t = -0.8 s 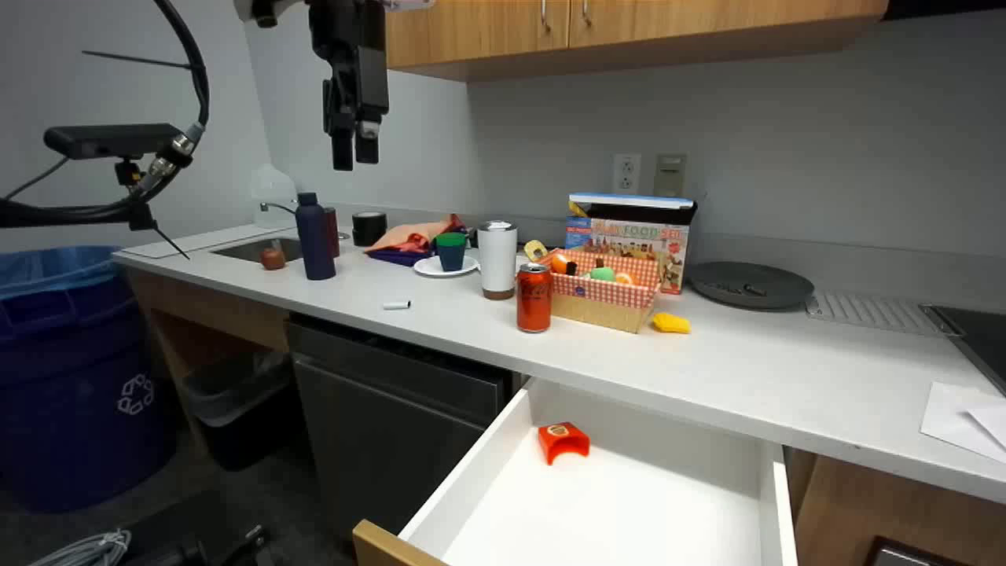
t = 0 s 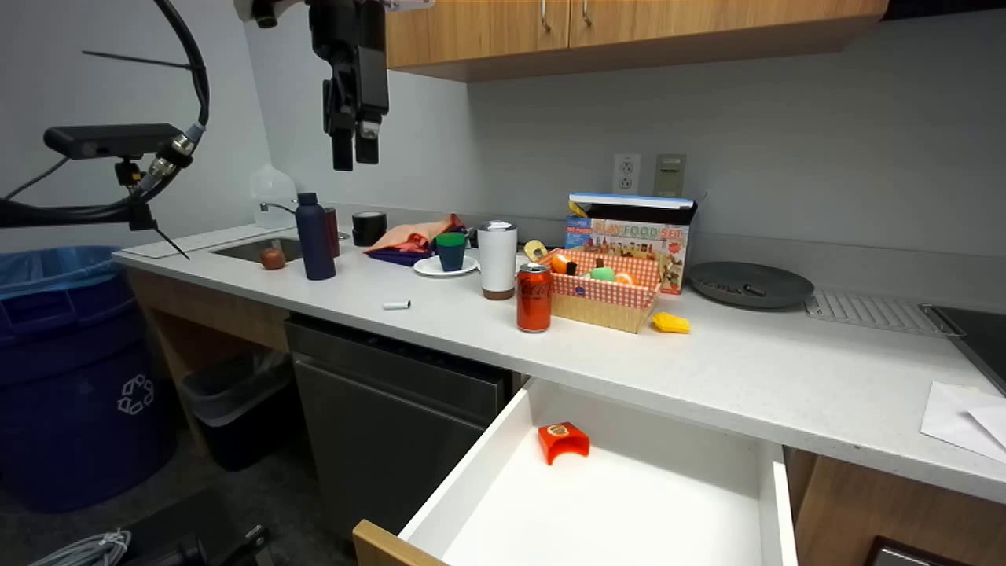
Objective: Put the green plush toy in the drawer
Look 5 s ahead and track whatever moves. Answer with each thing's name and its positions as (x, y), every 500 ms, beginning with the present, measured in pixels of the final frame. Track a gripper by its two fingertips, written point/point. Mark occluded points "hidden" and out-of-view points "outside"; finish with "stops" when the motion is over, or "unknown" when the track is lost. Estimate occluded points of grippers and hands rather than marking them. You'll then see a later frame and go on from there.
green plush toy: (602, 286) (602, 286) (602, 286) (602, 286) (602, 286) (602, 286) (602, 286) (602, 286) (602, 280) (605, 243) (612, 225)
gripper: (370, 161)/(348, 169) (405, 152)/(380, 160) (500, 145)/(467, 145) (521, 145)/(488, 143) (554, 169)/(521, 163) (595, 227)/(564, 216) (610, 258)/(579, 246) (621, 281)/(591, 270) (614, 286)/(599, 280) (610, 249)/(605, 247) (619, 191)/(613, 190)

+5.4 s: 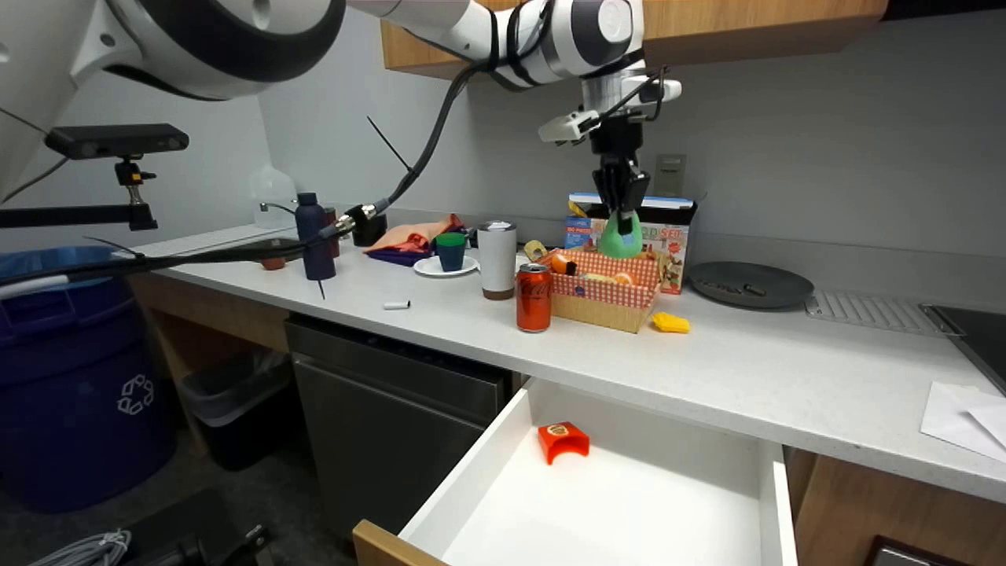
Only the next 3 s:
green plush toy: (619, 236) (618, 321) (582, 410) (541, 516) (538, 562) stops
gripper: (628, 232)/(623, 230) (626, 316)/(623, 313) (585, 397)/(585, 393) (548, 439)/(555, 413) (589, 389)/(596, 349) (600, 369)/(607, 324) (599, 371)/(606, 326)

